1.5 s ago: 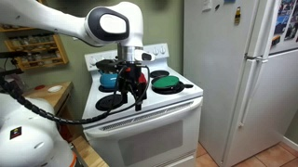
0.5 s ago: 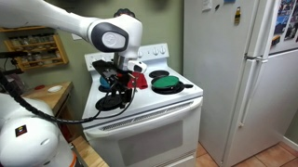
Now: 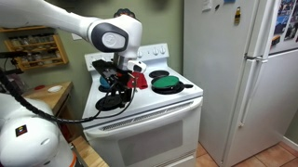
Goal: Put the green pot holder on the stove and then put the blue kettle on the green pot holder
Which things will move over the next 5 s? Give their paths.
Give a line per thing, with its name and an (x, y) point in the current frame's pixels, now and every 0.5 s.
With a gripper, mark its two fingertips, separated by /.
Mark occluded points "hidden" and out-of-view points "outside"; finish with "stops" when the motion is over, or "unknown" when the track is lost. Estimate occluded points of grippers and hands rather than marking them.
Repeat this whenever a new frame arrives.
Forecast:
gripper: (122, 108)/(114, 97) (126, 107)/(117, 98) (161, 89)/(149, 86) (171, 85)/(160, 82) (174, 79)/(162, 76) (174, 77)/(161, 71) (177, 79)/(165, 74) (181, 76)/(168, 71) (185, 80)/(172, 76) (184, 80)/(173, 78) (181, 82)/(178, 81)

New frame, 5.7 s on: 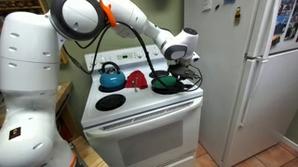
green pot holder: (165, 82) (165, 77) (165, 71) (163, 66) (148, 66) (145, 65) (139, 65) (130, 66) (127, 69) (124, 71) (120, 76)
gripper: (179, 83)/(177, 82) (179, 78)/(178, 78) (170, 63)/(170, 63) (159, 53)/(159, 53) (145, 50)/(144, 49) (144, 51)/(144, 50) (137, 47)/(137, 47) (127, 54)/(127, 54) (125, 56)/(125, 55) (122, 57)/(122, 56) (118, 61)/(118, 61)

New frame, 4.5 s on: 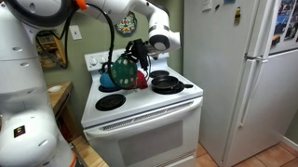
green pot holder: (124, 71) (121, 76) (117, 80) (116, 82) (114, 83) (114, 85) (114, 88) (116, 91) (118, 95) (119, 99) (122, 103)
gripper: (122, 56)/(122, 56) (118, 61)/(118, 60) (117, 65)/(117, 64) (116, 66)/(116, 66) (115, 67)/(115, 67) (116, 68)/(116, 68) (117, 72)/(117, 72) (118, 80)/(118, 79) (120, 85)/(120, 85) (125, 90)/(125, 90) (135, 95)/(135, 94)

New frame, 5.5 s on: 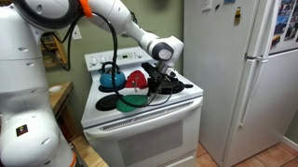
green pot holder: (132, 103) (138, 98) stops
gripper: (149, 97)/(148, 97) (152, 89)/(152, 88) (148, 85)/(148, 84) (148, 87)/(148, 87) (151, 87)/(150, 87) (151, 86)/(151, 86) (151, 84)/(145, 80) (148, 79)/(139, 73) (144, 76)/(133, 70) (136, 69)/(125, 66) (137, 68)/(125, 65)

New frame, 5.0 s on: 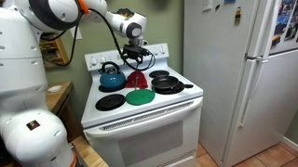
blue kettle: (112, 77) (112, 77) (112, 77) (112, 77) (112, 77) (113, 77) (115, 76) (116, 76) (117, 75) (119, 73) (116, 74)
gripper: (137, 68)/(125, 65) (130, 63)/(118, 62) (123, 66)/(113, 65) (121, 65)/(112, 65) (119, 65)/(110, 65) (115, 66)/(111, 66) (115, 66)/(112, 66) (114, 68)/(114, 68) (114, 68)/(114, 68) (114, 65)/(114, 65) (112, 66)/(112, 66)

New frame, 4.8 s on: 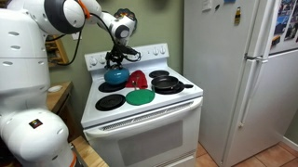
blue kettle: (116, 73) (115, 76) (115, 77) (115, 78) (116, 80) (119, 80) (122, 80) (122, 80) (122, 81) (123, 82) (126, 83)
gripper: (113, 65)/(113, 65) (111, 67)/(111, 67) (111, 68)/(111, 68) (111, 70)/(111, 70) (112, 72)/(112, 72) (116, 71)/(116, 71) (120, 70)/(120, 70) (119, 71)/(119, 71) (121, 71)/(121, 71) (121, 72)/(121, 72) (126, 72)/(126, 72)

